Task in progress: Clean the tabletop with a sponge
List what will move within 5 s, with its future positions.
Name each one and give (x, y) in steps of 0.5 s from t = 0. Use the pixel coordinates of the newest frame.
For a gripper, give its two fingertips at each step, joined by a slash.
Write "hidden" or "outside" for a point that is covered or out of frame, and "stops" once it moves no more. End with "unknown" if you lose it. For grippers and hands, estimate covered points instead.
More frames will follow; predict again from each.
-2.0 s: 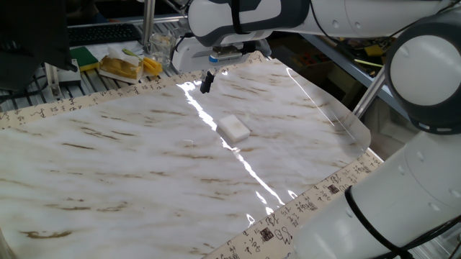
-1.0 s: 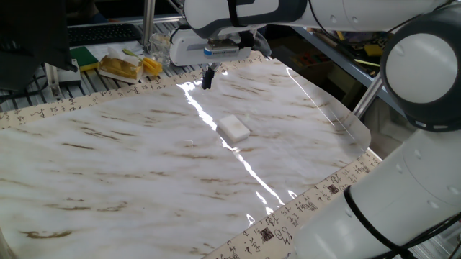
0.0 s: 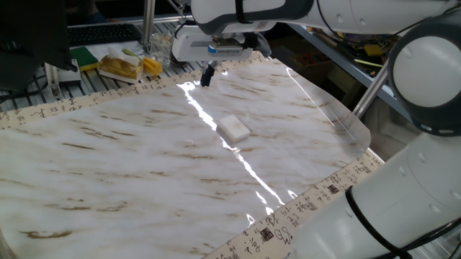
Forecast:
robot gripper: (202, 86)/(207, 86) (202, 86)/(207, 86) (202, 86)/(207, 86) (202, 86)/(207, 86) (203, 87)/(207, 87) (205, 97)/(209, 97) (206, 102)/(211, 102) (207, 106)/(211, 106) (206, 108)/(210, 107) (206, 108)/(210, 108) (212, 106)/(216, 106)

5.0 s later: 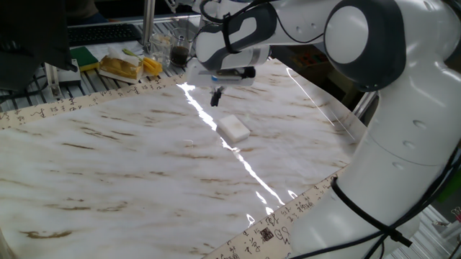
robot gripper: (212, 106)/(216, 106) (226, 105)/(230, 104) (232, 106)/(236, 105) (234, 111)/(238, 110) (236, 115)/(239, 114) (235, 116)/(238, 115) (234, 117)/(239, 116) (234, 119)/(240, 117) (233, 120)/(241, 118) (233, 122)/(242, 119) (228, 123)/(247, 117)

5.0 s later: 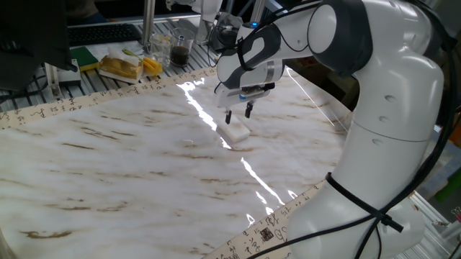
white sponge: (233, 128) (233, 128) (233, 128) (233, 128) (234, 128) (234, 129) (235, 131) (235, 131) (233, 132) (229, 133) (223, 135)
robot gripper: (228, 123)/(247, 117) (225, 124)/(249, 117) (222, 127)/(246, 121) (219, 132)/(243, 124) (220, 131)/(242, 125) (224, 130)/(238, 126) (227, 129)/(235, 126) (228, 129)/(234, 127) (227, 129)/(232, 127) (223, 130)/(228, 128) (216, 131)/(223, 130)

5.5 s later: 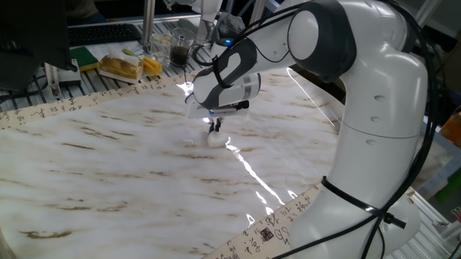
white sponge: (217, 137) (213, 138) (212, 138) (212, 138) (212, 138) (212, 139) (209, 141) (206, 142) (202, 143) (195, 145) (192, 147)
robot gripper: (210, 133)/(217, 132) (207, 134)/(214, 132) (207, 134)/(213, 132) (207, 134)/(213, 132) (207, 135)/(212, 132) (206, 135)/(212, 133) (203, 137)/(209, 135) (200, 138)/(207, 136) (196, 139)/(202, 138) (187, 141)/(194, 140) (184, 142)/(191, 141)

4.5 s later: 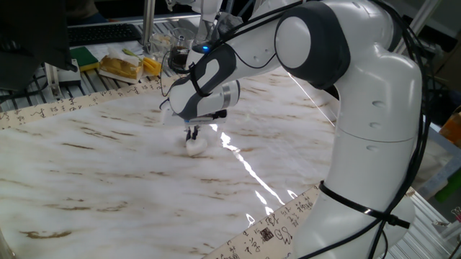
white sponge: (195, 145) (192, 147) (192, 147) (189, 148) (184, 150) (179, 151) (177, 151) (176, 151) (169, 153) (168, 154) (172, 153)
robot gripper: (187, 141)/(194, 140) (184, 142)/(191, 141) (184, 142)/(191, 141) (182, 143)/(189, 142) (177, 145)/(183, 143) (172, 147)/(179, 145) (171, 147)/(177, 145) (169, 147)/(176, 145) (164, 148)/(170, 148) (163, 148)/(170, 148) (167, 146)/(174, 146)

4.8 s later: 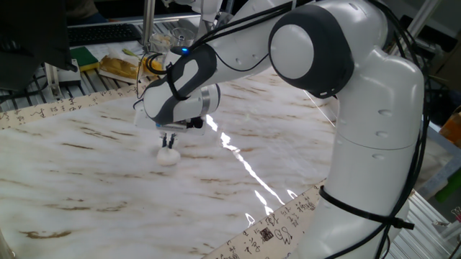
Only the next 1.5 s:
white sponge: (168, 155) (178, 149) (189, 143) (198, 138)
robot gripper: (164, 148)/(170, 148) (172, 143)/(179, 142) (183, 137)/(189, 136) (191, 133)/(197, 132)

